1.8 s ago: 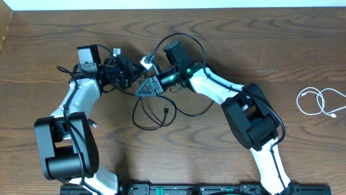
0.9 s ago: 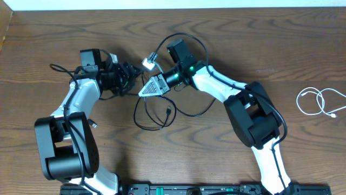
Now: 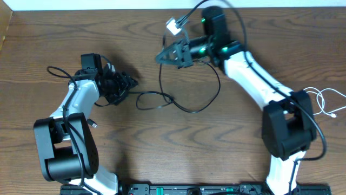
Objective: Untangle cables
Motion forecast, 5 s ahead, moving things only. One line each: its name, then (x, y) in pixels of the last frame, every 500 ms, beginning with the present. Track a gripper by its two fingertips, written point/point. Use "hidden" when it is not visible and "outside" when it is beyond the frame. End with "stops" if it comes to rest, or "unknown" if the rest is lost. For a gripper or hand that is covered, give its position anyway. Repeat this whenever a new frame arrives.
long black cable: (147, 92) (147, 88) (148, 88) (148, 87) (148, 86) (154, 82) (159, 78) (165, 74) (162, 80) (152, 68) (148, 52)
short black cable: (184, 100) (184, 92) (184, 92) (185, 90) (185, 90) (190, 91) (194, 92) (199, 93) (197, 95) (188, 83) (181, 64)
robot's left gripper: (128, 94)/(138, 83) (133, 95)/(141, 84) (148, 104)/(160, 93) (161, 107)/(174, 96) (155, 111)/(163, 96) (173, 86)/(173, 86) (174, 69)/(175, 69) (164, 68)/(164, 67) (148, 94)/(149, 93) (126, 98)/(130, 96) (119, 90)/(133, 80)
robot's right gripper: (157, 59)/(157, 59) (163, 48)/(163, 48) (165, 44)/(165, 44) (165, 45)/(165, 45) (164, 46)/(164, 46) (163, 51)/(163, 51) (170, 48)/(170, 48) (214, 48)/(214, 48) (212, 49)/(212, 49) (196, 23)/(196, 23) outside

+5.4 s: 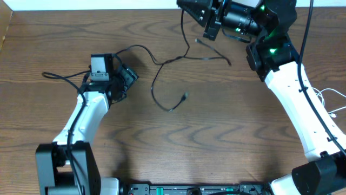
long black cable: (152, 58) (155, 64) (157, 65) (159, 66) (163, 68) (166, 70) (167, 74) (171, 76) (184, 71) (201, 64) (199, 67)
short black cable: (181, 68) (181, 74) (181, 76) (183, 78) (184, 80) (186, 82) (184, 85) (178, 86) (181, 81) (190, 73) (198, 73)
robot's left gripper: (124, 85)/(135, 73) (135, 75)/(143, 63) (149, 73)/(156, 62) (159, 73)/(162, 65) (165, 80)/(169, 71) (170, 75)/(171, 74) (161, 63)/(161, 62) (149, 66)/(149, 66) (138, 65)/(138, 65) (129, 65)/(129, 65) (114, 84)/(114, 83)
robot's right gripper: (178, 3)/(178, 3) (169, 15)/(169, 15) (168, 17)/(168, 17) (167, 18)/(167, 18) (167, 18)/(167, 18) (167, 20)/(167, 20) (191, 5)/(191, 5) outside (260, 13)/(260, 13) (299, 28)/(299, 28) (306, 3)/(306, 3)

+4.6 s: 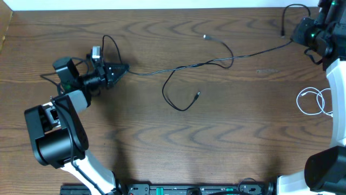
long black cable: (204, 63) (197, 68) (191, 73) (189, 80) (194, 91) (195, 95) (195, 94) (195, 94) (195, 94) (192, 96) (177, 90)
short black cable: (192, 72) (200, 73) (207, 75) (213, 80) (217, 92) (220, 97) (223, 98) (226, 99) (226, 99) (224, 98) (210, 85)
robot's left gripper: (127, 68)/(127, 67) (112, 88)/(112, 87) (110, 92)/(110, 91) (110, 92)/(110, 91) (110, 92)/(110, 91) (110, 92)/(110, 91) (115, 90)/(115, 89) (120, 88)/(120, 87) stops
robot's right gripper: (302, 28)/(302, 28) outside outside outside (314, 40)/(314, 40) (290, 65)/(290, 65) (269, 63)/(270, 63) (226, 74)/(237, 74) (196, 90)/(206, 89) (196, 92)/(196, 92) (173, 50)/(173, 50)

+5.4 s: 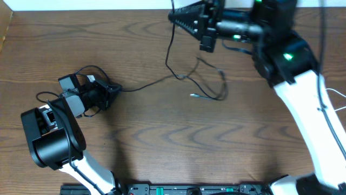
long black cable: (162, 80) (159, 76) (164, 84) (172, 94) stops
short black cable: (187, 68) (205, 61) (229, 68) (255, 79) stops
robot's left gripper: (120, 88)/(120, 87) (118, 88)/(118, 88) (107, 91)/(107, 90) (106, 91)/(106, 90) (107, 91)/(107, 90) (107, 91)/(108, 86) stops
robot's right gripper: (172, 16)/(172, 16) outside outside outside (291, 50)/(296, 53) (241, 74)/(257, 77) (234, 76)/(241, 77) (232, 78)/(239, 79) (234, 78)/(240, 78) (237, 80)/(237, 80) (252, 62)/(252, 62)

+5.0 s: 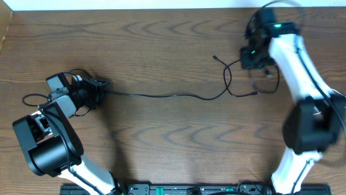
long black cable: (172, 94) (172, 94) (172, 94) (172, 94) (176, 96) (182, 96) (188, 95) (190, 95) (203, 81) (236, 65) (265, 79)
short black cable: (253, 77) (279, 83) (303, 94) (299, 94) stops
robot's left gripper: (107, 91)/(108, 83) (107, 91)/(108, 83) (107, 91)/(108, 83) (107, 91)/(108, 84) (112, 87)/(112, 86) (133, 71)/(133, 70) (147, 70)/(147, 69) (155, 72)/(156, 71) (152, 75)/(155, 66) stops
robot's right gripper: (252, 62)/(252, 62) outside outside (324, 66)/(336, 73) (267, 60)/(286, 66) (217, 69)/(236, 66) (189, 81)/(197, 74) (167, 95)/(168, 92) (184, 79)/(184, 79) (228, 40)/(228, 40) (271, 58)/(271, 58)

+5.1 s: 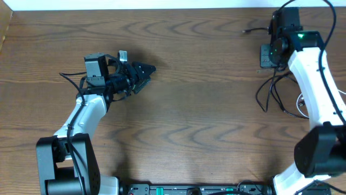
long black cable: (270, 81) (262, 83) (254, 84) stops
robot's left gripper: (150, 77)/(155, 68) (146, 85)/(154, 73) (116, 105)/(131, 93) (115, 101)/(134, 93) stops
robot's right gripper: (272, 60)/(272, 60) (244, 62)/(271, 62) (214, 73)/(237, 70) (213, 79)/(236, 76) (213, 81)/(236, 78) (213, 81)/(236, 78) (211, 81)/(235, 77) (227, 85)/(256, 78) (240, 97)/(271, 86) (250, 112)/(285, 98) (239, 113)/(269, 102)

